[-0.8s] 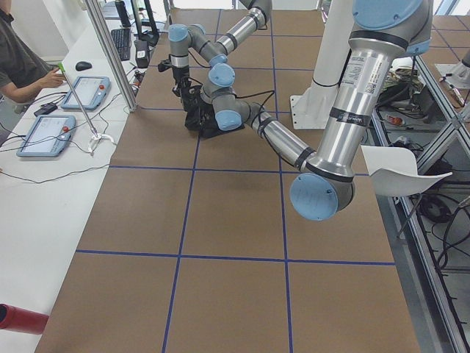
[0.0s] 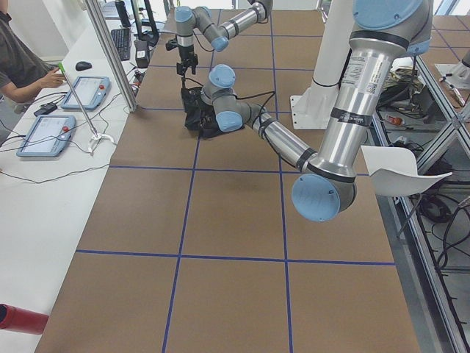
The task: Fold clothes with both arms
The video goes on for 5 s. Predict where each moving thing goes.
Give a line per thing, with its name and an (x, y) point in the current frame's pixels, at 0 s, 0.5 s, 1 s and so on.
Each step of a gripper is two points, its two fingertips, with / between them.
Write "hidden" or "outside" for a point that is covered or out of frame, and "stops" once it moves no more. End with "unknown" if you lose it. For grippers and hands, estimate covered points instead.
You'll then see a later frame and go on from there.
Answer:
robot's left gripper: (200, 124)/(196, 105) (200, 125)/(197, 105) (205, 132)/(208, 113) (206, 153)/(217, 136) (191, 193)/(209, 178) (194, 220)/(210, 201) (199, 214)/(213, 194) (199, 210)/(213, 190) (200, 209)/(214, 188) (199, 207)/(214, 187) (197, 206)/(212, 185)
robot's right gripper: (184, 83)/(194, 77) (195, 60)/(202, 53) (211, 45)/(215, 38) (224, 27)/(225, 19) (232, 13)/(232, 6) (236, 6)/outside stops

